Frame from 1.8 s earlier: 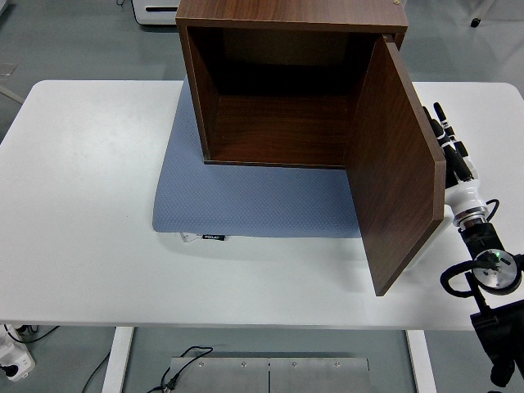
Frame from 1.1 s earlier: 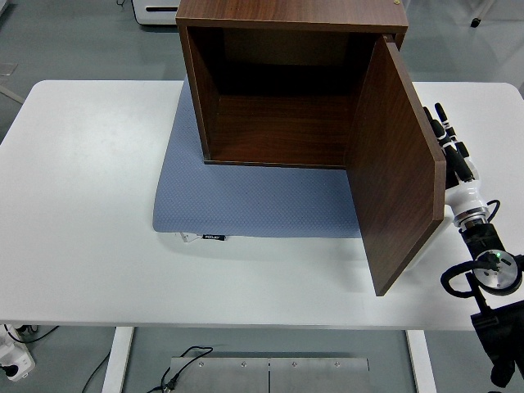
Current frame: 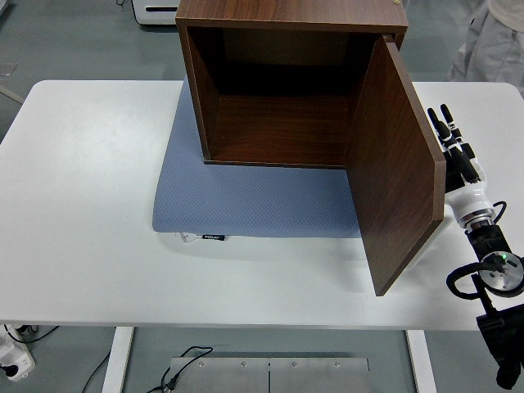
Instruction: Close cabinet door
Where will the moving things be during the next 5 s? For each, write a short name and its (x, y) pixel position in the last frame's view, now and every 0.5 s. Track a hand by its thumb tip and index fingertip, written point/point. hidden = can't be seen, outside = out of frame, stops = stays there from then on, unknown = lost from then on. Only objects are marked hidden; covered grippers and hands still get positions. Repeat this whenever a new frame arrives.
black and white five-fingered robot hand: (439, 123)/(412, 128) (446, 123)/(418, 127) (450, 129)/(422, 133) (465, 131)/(437, 135) (502, 151)/(472, 145) (522, 175)/(494, 161) (522, 201)/(492, 183) (513, 218)/(475, 198) (471, 239)/(439, 215) (434, 256)/(407, 231) (408, 263)/(386, 239)

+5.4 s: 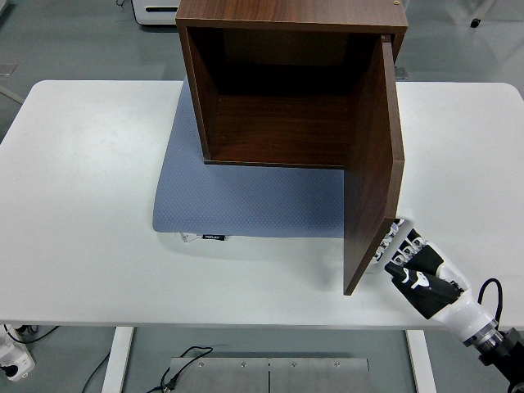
brown wooden cabinet door with white handle: (373, 165) (355, 164) (335, 159) (320, 150) (306, 136) (297, 124) (293, 116) (291, 111) (290, 106) (289, 102) (289, 99)
black and white five-fingered robot hand: (386, 266)/(366, 244) (367, 259)/(341, 237) (350, 254)/(323, 228) (333, 243)/(308, 219) (318, 233)/(293, 209) (308, 213)/(283, 190) (295, 200)/(271, 178) (283, 191)/(258, 171) (271, 175)/(247, 159) (258, 158)/(232, 146) (258, 135)/(232, 127)

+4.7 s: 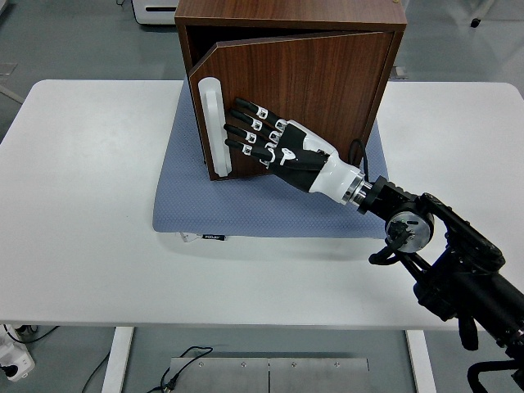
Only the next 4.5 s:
black and white five-fingered robot hand: (252, 151)/(226, 142) (262, 123)/(236, 118) (274, 100)/(247, 98) (276, 99)/(250, 98) (274, 113)/(247, 109) (306, 133)/(277, 126) (362, 142)/(328, 131) (418, 142)/(383, 133) (465, 132)/(430, 128) (480, 125)/(445, 125)

